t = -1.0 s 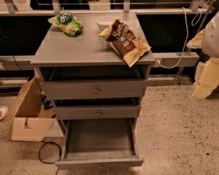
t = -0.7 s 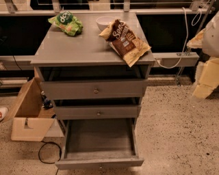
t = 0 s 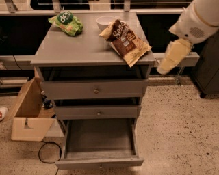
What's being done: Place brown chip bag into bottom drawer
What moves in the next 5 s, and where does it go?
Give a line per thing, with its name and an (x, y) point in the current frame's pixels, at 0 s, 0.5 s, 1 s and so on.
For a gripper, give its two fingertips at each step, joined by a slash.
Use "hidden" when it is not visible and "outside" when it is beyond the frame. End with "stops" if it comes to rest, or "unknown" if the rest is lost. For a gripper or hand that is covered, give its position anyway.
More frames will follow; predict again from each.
brown chip bag: (125, 42) (125, 42) (125, 42) (125, 42) (125, 43) (123, 43) (118, 43) (119, 44) (131, 45) (135, 61) (134, 73)
robot gripper with yellow fingers: (160, 72)/(161, 64) (143, 57)/(144, 51) (139, 55)/(140, 49) (124, 48)/(126, 43) (113, 47)/(116, 41) (106, 47)/(109, 41) (106, 45)/(108, 40) (111, 42)/(113, 39) (127, 41)/(129, 37) (131, 58)/(133, 54) (130, 70)/(132, 67)

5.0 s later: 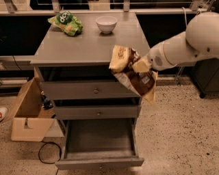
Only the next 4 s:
brown chip bag: (134, 73) (130, 104) (127, 116) (126, 119) (120, 128) (114, 138) (112, 141) (109, 142) (105, 143)
robot gripper with yellow fingers: (130, 70)/(132, 67) (126, 101)/(127, 97) (124, 113)/(125, 110) (122, 116)/(123, 113) (117, 126)/(118, 123) (112, 136)/(113, 133) (109, 139)/(111, 136) (107, 139)/(109, 136) (104, 138)/(106, 135)

